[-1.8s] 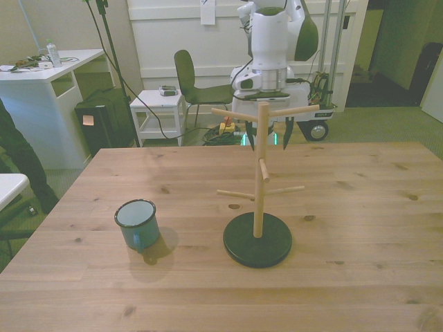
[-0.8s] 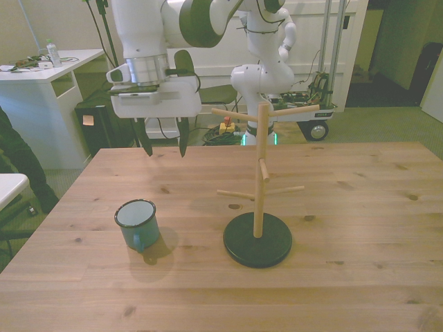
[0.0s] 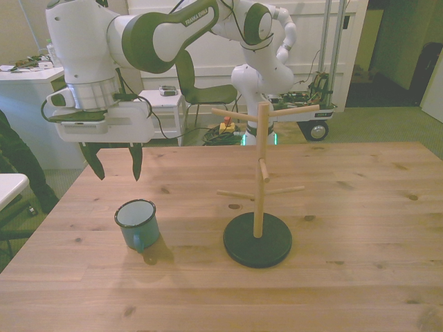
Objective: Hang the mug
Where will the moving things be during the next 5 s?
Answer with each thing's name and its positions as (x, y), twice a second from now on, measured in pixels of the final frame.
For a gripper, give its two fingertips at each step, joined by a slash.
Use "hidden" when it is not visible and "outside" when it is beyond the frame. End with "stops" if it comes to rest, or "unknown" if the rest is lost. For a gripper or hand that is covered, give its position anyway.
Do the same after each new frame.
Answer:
blue enamel mug: (138, 225) (138, 225) (138, 225) (138, 225) (138, 225) (138, 225) (142, 226) (147, 225) (153, 197) (166, 146) (180, 124)
gripper: (108, 176)/(142, 177) (93, 194)/(128, 194) (99, 210)/(134, 210) (109, 219)/(145, 217) (116, 227)/(151, 225) (119, 231)/(153, 230) (130, 231)/(148, 231) (136, 224)/(142, 224) (137, 205)/(137, 205) (155, 144)/(155, 144) (165, 124)/(165, 124)

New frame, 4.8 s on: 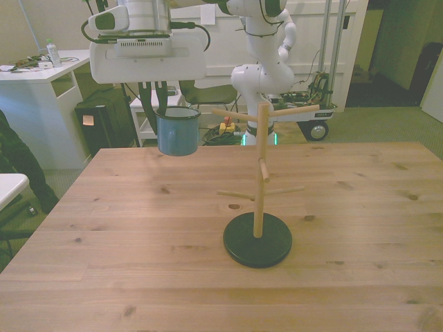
blue enamel mug: (178, 131) (183, 113) (188, 98) (197, 95) (198, 105) (201, 102) (211, 102) (233, 103) (234, 109) (231, 113) (229, 120)
gripper: (166, 130)/(166, 130) (172, 112)/(172, 112) (177, 93)/(177, 93) (185, 90)/(185, 90) (185, 102)/(185, 102) (187, 99)/(187, 99) (198, 98)/(198, 98) (221, 98)/(221, 98) (222, 105)/(222, 105) (219, 109)/(219, 109) (217, 109)/(217, 109)

